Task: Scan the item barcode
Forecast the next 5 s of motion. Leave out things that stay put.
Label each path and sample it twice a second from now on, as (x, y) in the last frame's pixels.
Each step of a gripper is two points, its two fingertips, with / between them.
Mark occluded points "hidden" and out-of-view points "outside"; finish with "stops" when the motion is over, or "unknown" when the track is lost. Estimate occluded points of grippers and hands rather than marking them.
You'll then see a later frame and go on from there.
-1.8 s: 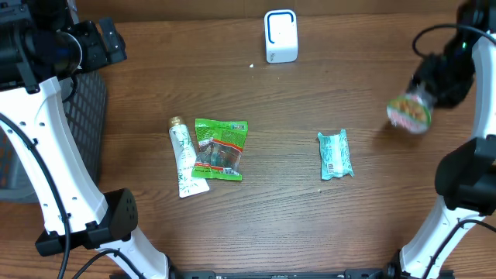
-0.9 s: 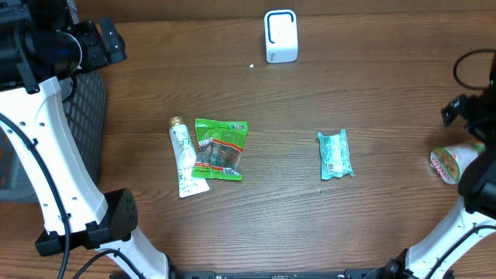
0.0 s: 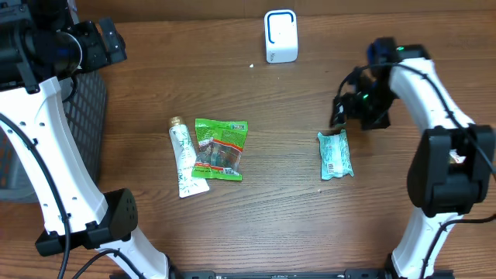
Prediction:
teal wrapped packet: (335, 155) (335, 154) (325, 154) (317, 153) (317, 154) (316, 150) (305, 129) (303, 93) (312, 71) (313, 55) hidden
robot's right gripper: (329, 127)/(358, 129) (325, 139)/(351, 135) (326, 137)/(336, 138) (307, 115)/(330, 126) (316, 137)/(340, 133) (326, 149)/(334, 147) (316, 123)/(317, 123) (313, 87)/(313, 87) (327, 64)/(327, 64) (329, 51)/(329, 51) outside

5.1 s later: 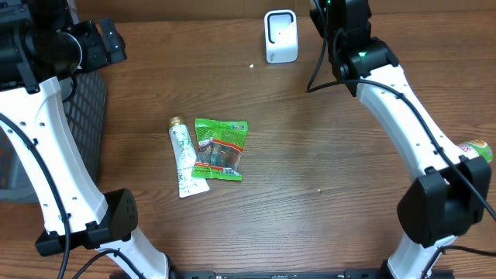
teal wrapped packet: hidden hidden (290, 5) (292, 4) (292, 4) hidden (321, 75) (374, 86) (427, 112) (439, 125) hidden
robot's right gripper: outside outside (291, 6)/(291, 6) (291, 6)/(291, 6) (291, 7)/(291, 7) (292, 22)/(292, 22) (317, 41)/(317, 41) (401, 84)/(401, 84) (454, 114)/(454, 114) (429, 96)/(454, 122) (329, 68)/(355, 82)

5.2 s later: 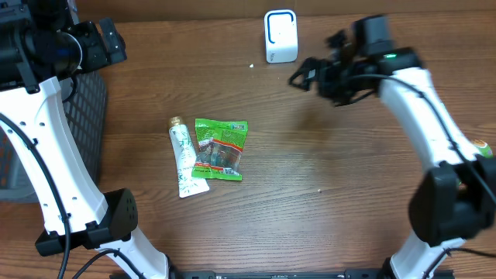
green snack bag: (220, 150) (220, 150) (220, 150) (220, 150) (235, 146) (253, 141) (271, 136) (275, 135) (275, 136) (274, 134) (270, 124)
robot's right gripper: (284, 86)/(311, 95) (220, 124)/(243, 122) (212, 143)/(229, 139) (211, 150)/(220, 148) (215, 160)/(229, 159) (250, 136)/(278, 143) (255, 115)/(270, 87) (281, 120)/(285, 97) (272, 122)/(274, 107) (273, 114)/(273, 114) (299, 120)/(299, 120)

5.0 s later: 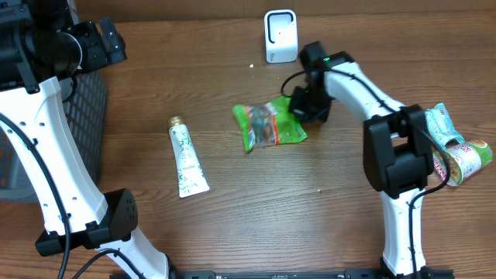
green snack bag: (270, 124) (284, 116) (282, 117) (268, 119) (281, 113) (296, 115) (304, 121) (306, 122) (304, 124) (298, 130) (303, 102)
robot's right gripper: (299, 120)/(299, 120) (295, 108)/(320, 114) (289, 114)/(303, 114) (277, 121)/(277, 121) (297, 105)/(297, 105) (307, 109)/(307, 109) (325, 94)/(353, 92) (300, 112)/(320, 92) (301, 124)/(315, 105) (300, 126)/(300, 125) (299, 84)/(299, 84)

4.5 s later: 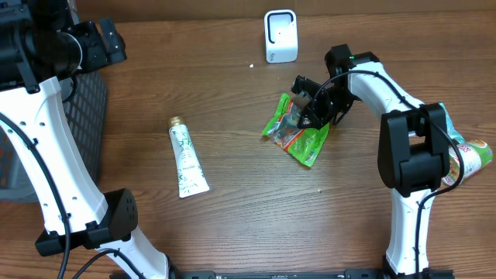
green snack bag: (298, 130) (303, 102) (308, 73) (314, 45) hidden hidden (308, 4) (295, 4) (297, 5) stops
robot's right gripper: (300, 126)/(300, 125) (299, 84)/(299, 84) (319, 60)/(319, 60) (325, 43)/(325, 43) outside (319, 1)/(319, 1) (305, 3)/(305, 3) (293, 5)/(293, 5) (301, 5)/(301, 4) (304, 1)/(304, 1) (299, 2)/(299, 2)

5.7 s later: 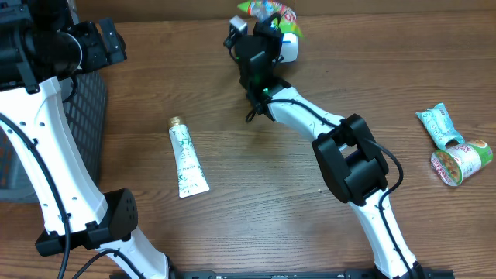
green snack bag: (272, 16) (263, 69) (319, 60) (420, 88) (428, 98) stops
white tube with gold cap: (187, 159) (187, 159) (187, 159) (187, 159) (187, 159) (187, 159) (187, 159) (187, 159) (206, 155) (230, 150) (254, 146)
robot's right gripper: (278, 20)/(278, 20) (251, 62)/(251, 62) (351, 48)/(351, 48) (429, 91)/(429, 91) (414, 90)/(443, 114) (389, 57)/(415, 79) (225, 88)/(255, 82) (173, 146)/(199, 130) (189, 148)/(198, 144) (235, 149)/(239, 148) (252, 128)/(275, 122)

